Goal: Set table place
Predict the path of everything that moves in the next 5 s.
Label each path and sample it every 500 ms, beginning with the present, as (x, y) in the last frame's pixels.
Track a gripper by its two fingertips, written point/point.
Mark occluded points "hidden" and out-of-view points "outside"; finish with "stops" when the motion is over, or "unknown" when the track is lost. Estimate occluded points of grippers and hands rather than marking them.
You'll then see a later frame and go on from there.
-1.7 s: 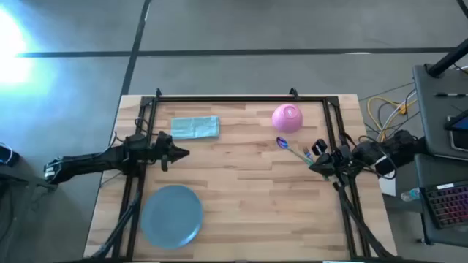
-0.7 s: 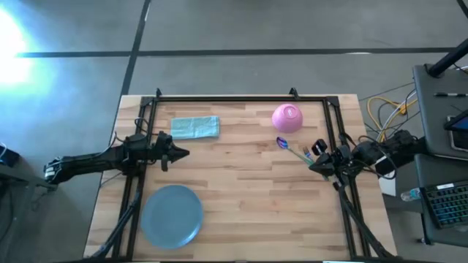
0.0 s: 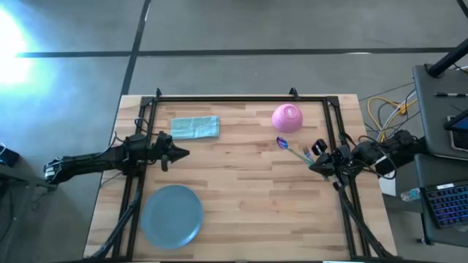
robot's left gripper: (190, 154)/(190, 154) (190, 154)/(190, 154) (190, 154)/(190, 154) (190, 153)/(190, 153) (185, 133)/(185, 133) (179, 125)/(178, 125) (174, 120)/(173, 120) (174, 120)/(173, 120) (179, 122)/(179, 122) (185, 125)/(184, 125) (186, 127)/(186, 127)
robot's right gripper: (309, 168)/(309, 168) (309, 167)/(309, 167) (309, 133)/(309, 133) (312, 129)/(312, 129) (316, 115)/(316, 115) (328, 91)/(328, 91) (324, 93)/(324, 93) (319, 94)/(320, 94) (334, 88)/(338, 88) (324, 99)/(327, 98) (323, 106)/(326, 106)

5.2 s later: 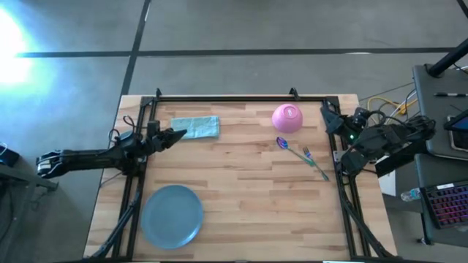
blue plate: (172, 216) (172, 216) (172, 216) (172, 216) (172, 216) (172, 216) (172, 216) (182, 206) (198, 189) (205, 182) (205, 182)
robot's left gripper: (189, 132)/(189, 132) (191, 132)/(190, 132) (194, 130)/(194, 130) (213, 131)/(213, 131) (187, 165)/(187, 165) (168, 188)/(168, 188) (173, 194)/(173, 194) (194, 192)/(194, 192) (228, 166)/(228, 166) (193, 159)/(193, 159) (173, 173)/(173, 173)
robot's right gripper: (321, 109)/(324, 109) (314, 118)/(314, 118) (305, 128)/(305, 128) (304, 122)/(304, 122) (296, 129)/(296, 129) (273, 137)/(273, 137) (266, 137)/(266, 137) (265, 135)/(265, 135) (265, 135)/(266, 135) (266, 133)/(266, 133) (267, 127)/(267, 127)

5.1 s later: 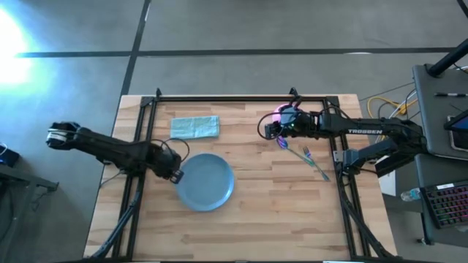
blue plate: (205, 182) (219, 184) (234, 185) (237, 185) (237, 185) (237, 184) (241, 182) (244, 180) stops
robot's left gripper: (173, 177)/(173, 177) (204, 181)/(204, 181) (213, 173)/(213, 173) (204, 181)/(204, 181) (205, 183)/(205, 183) (212, 179)/(212, 179) (218, 181)/(218, 181) (215, 173)/(215, 174) (234, 130)/(235, 131) (270, 112)/(270, 112) (275, 114)/(275, 114)
robot's right gripper: (267, 127)/(267, 127) (268, 127)/(268, 127) (267, 143)/(268, 143) (275, 182)/(275, 182) (262, 208)/(262, 208) (254, 207)/(254, 207) (264, 197)/(264, 197) (283, 156)/(284, 155) (304, 124)/(305, 124) (313, 113)/(313, 113) (308, 108)/(308, 108)

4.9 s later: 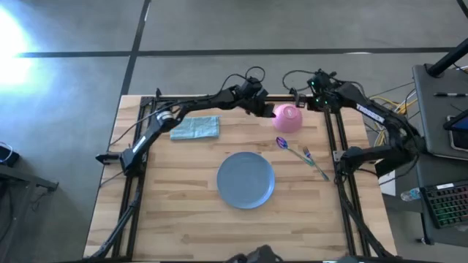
pink bowl: (287, 118) (287, 118) (285, 120) (281, 122) (278, 124) stops
robot's left gripper: (276, 114)/(276, 114) (269, 114)/(269, 114) (269, 116)/(269, 116) (269, 117)/(269, 117) (264, 119)/(264, 119) stops
robot's right gripper: (309, 108)/(309, 108) (306, 111)/(306, 111) (299, 104)/(299, 104) (290, 112)/(291, 112) (287, 108)/(287, 108) (290, 109)/(290, 109) (286, 112)/(286, 112) (284, 114)/(286, 113) stops

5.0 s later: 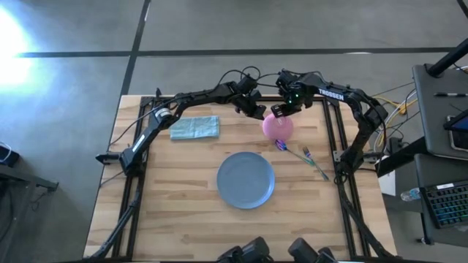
pink bowl: (278, 127) (277, 127) (277, 127) (278, 127) (281, 125) (284, 123) (287, 123) stops
robot's right gripper: (284, 117)/(286, 116) (284, 120)/(287, 119) (284, 119)/(285, 118) (285, 118)/(285, 118) (286, 116)/(286, 116) (287, 112)/(287, 112) (290, 109)/(290, 109) (292, 113)/(296, 111) (293, 113)/(297, 112) (295, 116)/(297, 115) (296, 116)/(296, 116)

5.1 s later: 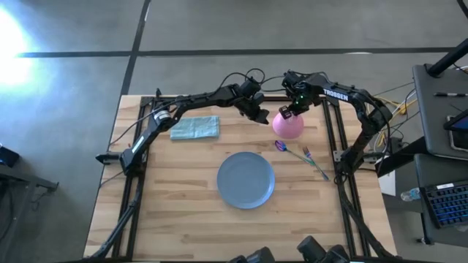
pink bowl: (288, 124) (287, 121) (289, 121) (289, 122) (288, 124) (287, 125) (286, 125) (279, 125) (277, 126) stops
robot's left gripper: (268, 122)/(268, 122) (268, 122)/(268, 122) (268, 121)/(268, 121) (267, 120)/(267, 120) (269, 115)/(269, 115) (271, 120)/(271, 120) (270, 125)/(270, 125) (270, 125)/(270, 125) (268, 129)/(268, 129) (253, 113)/(253, 113) (254, 122)/(254, 122)
robot's right gripper: (296, 116)/(296, 116) (295, 114)/(295, 114) (295, 112)/(295, 112) (294, 112)/(294, 112) (292, 111)/(292, 111) (303, 110)/(303, 110) (306, 121)/(306, 121) (291, 117)/(292, 117) (293, 118)/(293, 118) (289, 116)/(289, 116) (289, 117)/(289, 117)

